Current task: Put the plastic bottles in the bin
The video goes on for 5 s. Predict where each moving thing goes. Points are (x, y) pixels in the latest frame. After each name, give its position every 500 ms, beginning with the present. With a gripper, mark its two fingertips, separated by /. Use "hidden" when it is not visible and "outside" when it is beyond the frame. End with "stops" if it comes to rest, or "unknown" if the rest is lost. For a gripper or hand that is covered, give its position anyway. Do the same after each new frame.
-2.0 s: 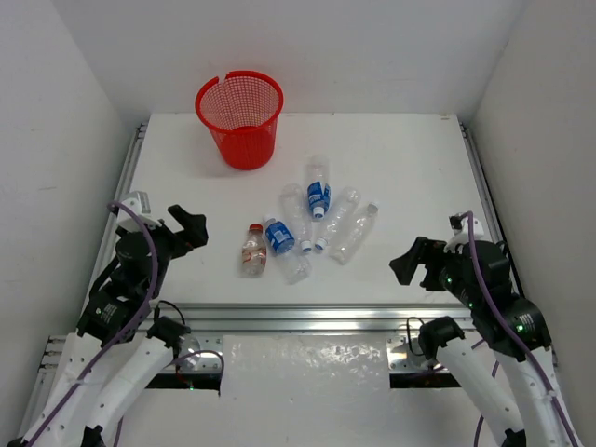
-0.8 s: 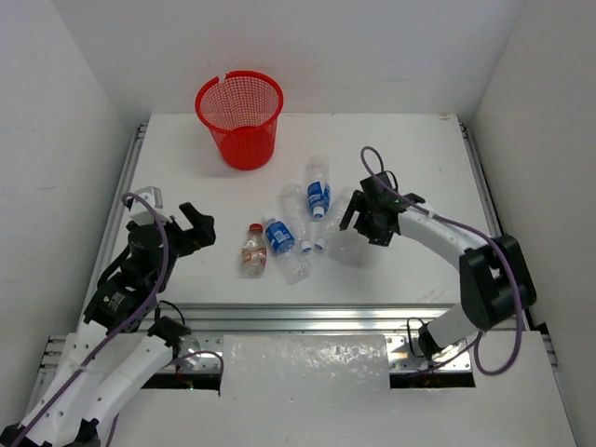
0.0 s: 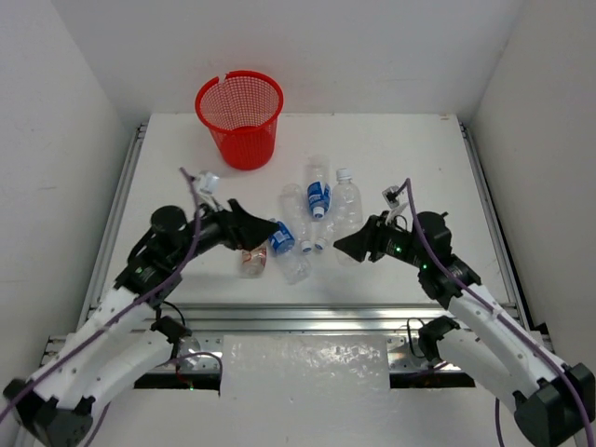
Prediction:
large clear bottle: (346, 217) (339, 226) (336, 188) (251, 98) (236, 90) (239, 117) (238, 125) (238, 125) (238, 125) (238, 125) hidden
clear bottle with white cap: (337, 218) (337, 218) (337, 218) (337, 218) (337, 218) (337, 218) (337, 218) (342, 223) (350, 231) (321, 199) (285, 148)
robot's left gripper: (261, 222)/(281, 226) (331, 223)/(338, 240) (346, 197)/(351, 201) (206, 62)/(217, 55) (206, 67)/(236, 53) (161, 105)/(192, 85) (193, 215)/(223, 207) (194, 220)/(225, 216) (255, 212)/(274, 214) (330, 211)/(343, 223) (298, 138)/(311, 137)
robot's right gripper: (336, 242)/(345, 238) (332, 259)/(333, 249) (327, 264)/(334, 245) (352, 287)/(375, 288) (357, 286)/(381, 288) (353, 268)/(382, 277) (326, 212)/(353, 224) (334, 228)/(351, 235) (339, 238)/(356, 237) (327, 257)/(334, 244) (347, 244)/(374, 240)

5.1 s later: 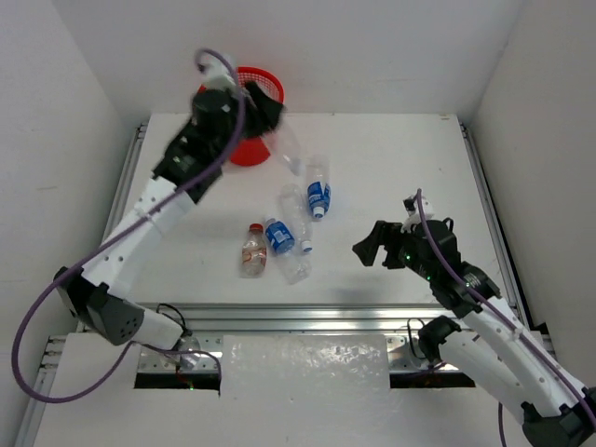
clear bottle with white cap: (278, 139) (227, 104) (254, 125) stops
blue-label bottle: (318, 186) (318, 186) (318, 186) (318, 186) (319, 186) (323, 183) (324, 180) (314, 205) (308, 220) (300, 219) (275, 182)
robot's left gripper: (264, 110)/(278, 106) (199, 71)/(211, 63) (206, 68)/(232, 51) (189, 179)/(214, 168) (193, 217)/(221, 212) (194, 218)/(222, 213) (244, 206)/(260, 206) (289, 183)/(300, 189) (304, 194)/(310, 196) (298, 199)/(306, 198) (265, 167)/(275, 162)
robot's right gripper: (355, 246)/(382, 246) (361, 263)/(391, 262) (349, 266)/(378, 265) (318, 205)/(348, 206) (306, 183)/(334, 185) (318, 188)/(335, 189) (312, 190)/(328, 186) (298, 233)/(306, 221) (295, 239)/(304, 225) (295, 233)/(313, 216) (344, 181)/(377, 180)

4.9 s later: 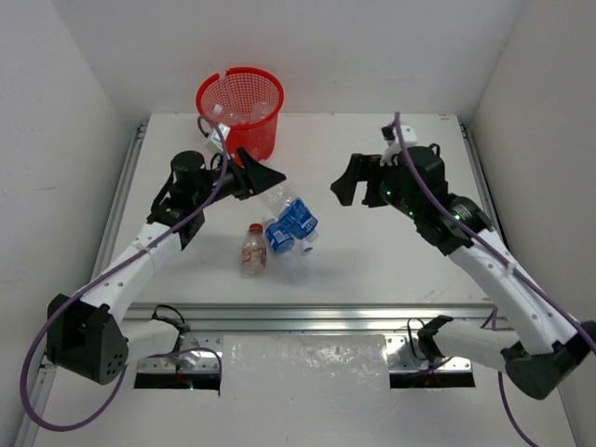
blue-label bottle: (286, 205) (238, 100) (227, 90) (225, 104) (238, 133) stops
clear bottle with white cap: (296, 217) (296, 217) (296, 217) (296, 217) (296, 217) (296, 217) (316, 214) (335, 218) (326, 219) (249, 96) (239, 85)
robot's left gripper: (274, 179)/(283, 176) (207, 80)/(219, 69) (199, 76)/(213, 66) (188, 79)/(206, 69) (180, 85)/(209, 67) (170, 189)/(198, 174) (193, 221)/(221, 210) (276, 212)/(294, 216) (329, 203)/(333, 206) (218, 58)/(233, 49) (215, 65)/(243, 53)
robot's right gripper: (334, 185)/(366, 182) (361, 199)/(394, 198) (364, 229)/(394, 227) (354, 237)/(384, 236) (334, 237)/(363, 234) (295, 215)/(320, 210) (307, 220)/(323, 218) (312, 227)/(323, 220) (314, 245)/(319, 231) (356, 243)/(385, 240) (365, 257)/(395, 254)

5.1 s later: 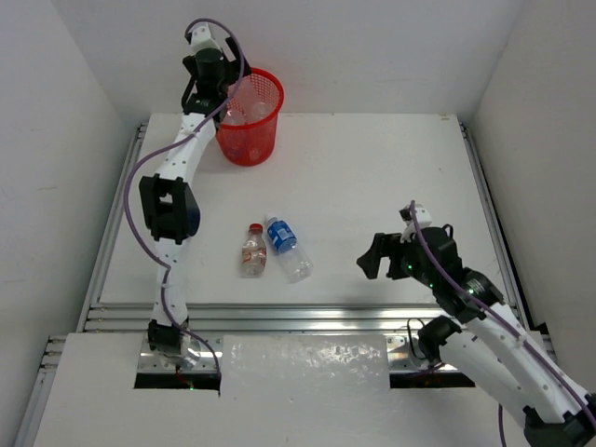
clear bottle with white cap: (243, 95) (259, 101) (260, 104) stops
blue-label bottle: (288, 248) (292, 246) (301, 242) (306, 237) (280, 190) (219, 79) (230, 97) (239, 104) stops
small red-capped bottle: (253, 250) (253, 250) (253, 250) (253, 250) (253, 250) (253, 250) (253, 250) (253, 250) (258, 253) (280, 262) (277, 265)
robot's left gripper: (215, 67)/(243, 55) (159, 107)/(188, 91) (215, 220)/(240, 213) (297, 241)/(306, 251) (299, 188)/(309, 190) (200, 47)/(215, 39) (205, 56)/(235, 47) (139, 123)/(169, 101) (165, 200)/(197, 187) (203, 225)/(230, 220) (275, 247)/(283, 256)
robot's right gripper: (359, 260)/(388, 256) (292, 246)/(317, 235) (304, 255)/(308, 253) (302, 262)/(309, 252) (310, 255)/(332, 235) (351, 264)/(379, 259) (339, 277)/(367, 269) (270, 243)/(298, 239) (239, 255)/(269, 250) (276, 273)/(285, 270) (273, 279)/(279, 267)

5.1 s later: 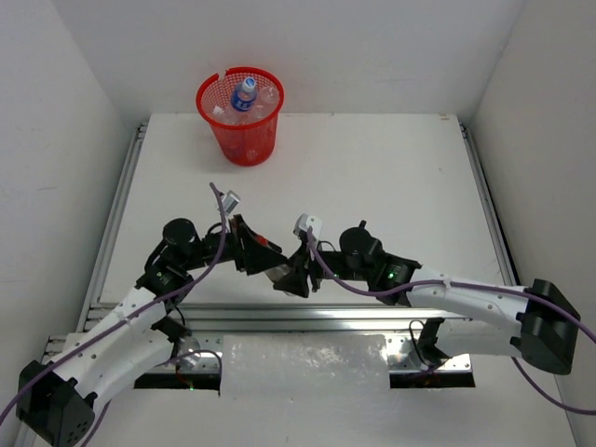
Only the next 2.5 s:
small red-capped bottle: (277, 265) (241, 155) (219, 93) (213, 78) (220, 101) (220, 104)
robot's left gripper: (283, 251)/(287, 258) (244, 149)/(255, 145) (184, 45)/(195, 36) (187, 51)/(215, 33) (201, 46)/(230, 32) (176, 129)/(207, 112)
robot's right gripper: (274, 282)/(278, 269) (302, 264)/(328, 246) (333, 286)/(360, 272) (332, 305)/(356, 292) (327, 301)/(353, 288) (344, 264)/(375, 252)

